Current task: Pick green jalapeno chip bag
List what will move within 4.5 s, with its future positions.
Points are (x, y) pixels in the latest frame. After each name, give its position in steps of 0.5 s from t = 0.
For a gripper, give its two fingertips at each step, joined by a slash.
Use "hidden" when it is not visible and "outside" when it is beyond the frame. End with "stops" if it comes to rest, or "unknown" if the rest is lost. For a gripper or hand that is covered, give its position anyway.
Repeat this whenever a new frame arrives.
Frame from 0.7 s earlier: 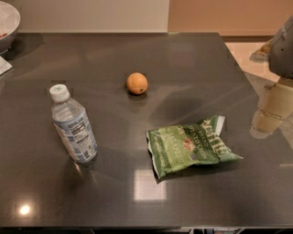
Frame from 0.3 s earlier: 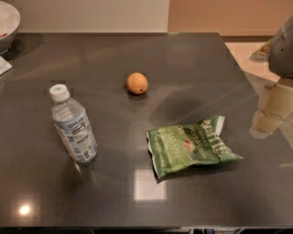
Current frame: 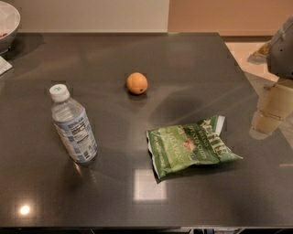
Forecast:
green jalapeno chip bag: (189, 145) (189, 145) (189, 145) (189, 145) (189, 145) (187, 147) (187, 145) (191, 139) (197, 124) (200, 113)
robot gripper: (256, 136)/(249, 60) (247, 146)/(236, 74) (237, 159)/(222, 90) (228, 170)/(210, 104) (224, 176)/(204, 112) (216, 165)/(201, 120) (211, 153)/(202, 126) (209, 140)/(205, 128) (213, 124)/(210, 116) (216, 113)/(213, 105)

